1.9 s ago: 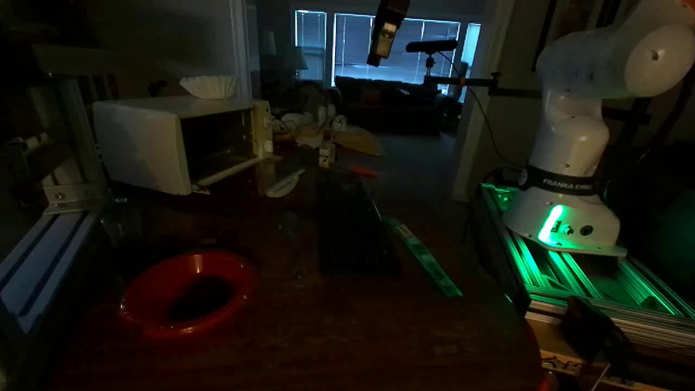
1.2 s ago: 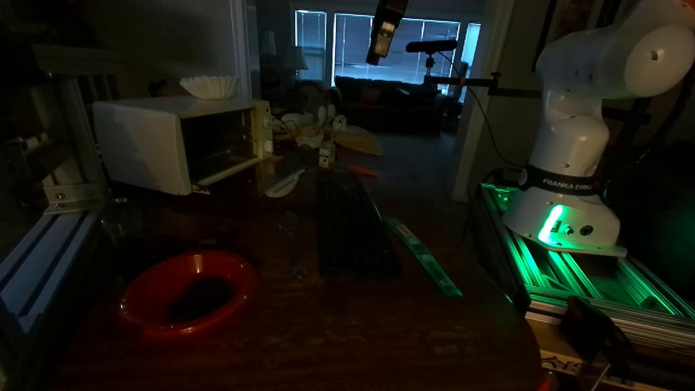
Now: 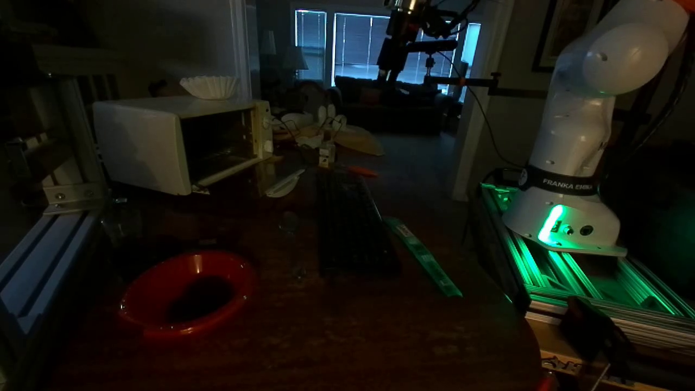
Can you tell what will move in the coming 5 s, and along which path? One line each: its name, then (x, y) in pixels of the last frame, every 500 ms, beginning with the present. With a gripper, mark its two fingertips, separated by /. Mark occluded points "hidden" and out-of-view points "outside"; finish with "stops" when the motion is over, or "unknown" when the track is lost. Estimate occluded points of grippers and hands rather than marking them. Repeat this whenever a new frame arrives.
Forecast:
robot gripper: (390, 87)/(379, 84) (384, 110)/(372, 107) (381, 122)/(366, 118) (377, 123)/(361, 120) (372, 139)/(358, 135) (369, 156)/(355, 153) (367, 166)/(354, 164) (365, 170)/(353, 168) stops

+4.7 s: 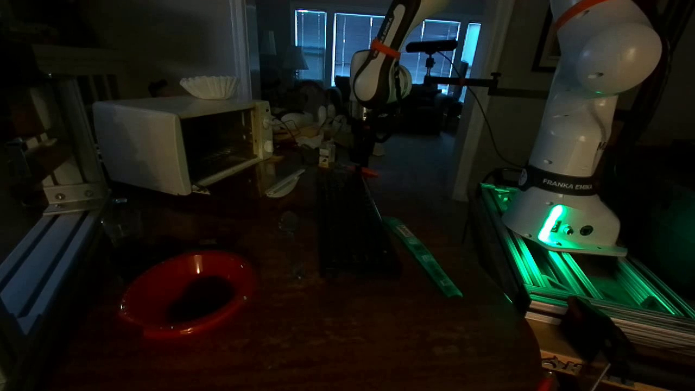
orange-handled knife: (358, 171) (359, 171) (359, 171) (360, 168) (364, 156) (371, 145) (385, 139) (397, 132) stops
robot gripper: (361, 172)/(357, 169) (361, 172)/(358, 169) (361, 172)/(358, 169) (362, 170)/(358, 167) (363, 159)/(359, 156) (369, 148)/(365, 145) (381, 141)/(378, 139) (393, 136)/(390, 134) stops

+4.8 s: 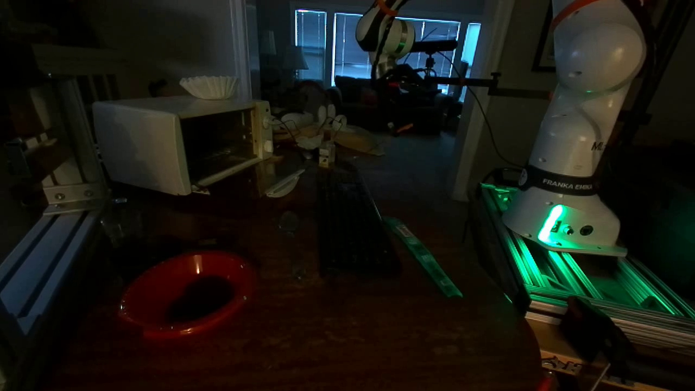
orange-handled knife: (399, 131) (396, 134) (393, 137) (390, 140) (386, 138) (379, 144) (378, 141) (376, 137) (375, 134) (375, 137) (376, 140)
robot gripper: (395, 135)/(392, 134) (392, 138)/(389, 137) (389, 141)/(386, 140) (387, 143)/(383, 142) (382, 141)/(379, 140) (375, 146)/(372, 145) (374, 143)/(370, 142) (372, 140)/(369, 139) (371, 137)/(368, 136) (372, 140)/(369, 139) (372, 143)/(369, 142)

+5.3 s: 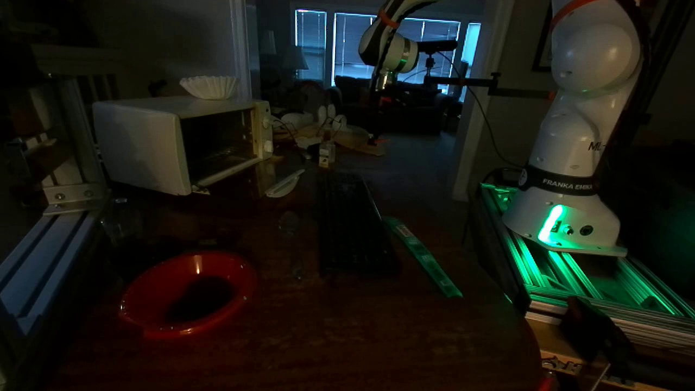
orange-handled knife: (376, 141) (372, 140) (368, 138) (367, 144) (365, 151) (366, 157) (368, 163) (369, 173) hidden hidden hidden
robot gripper: (372, 144)/(369, 143) (368, 143)/(365, 142) (364, 143)/(361, 141) (363, 149)/(360, 148) (362, 155)/(359, 154) (363, 159)/(360, 158) (367, 163)/(360, 161) (370, 163)/(358, 160) (369, 154)/(354, 151) (369, 132)/(355, 128) (370, 108)/(357, 104)

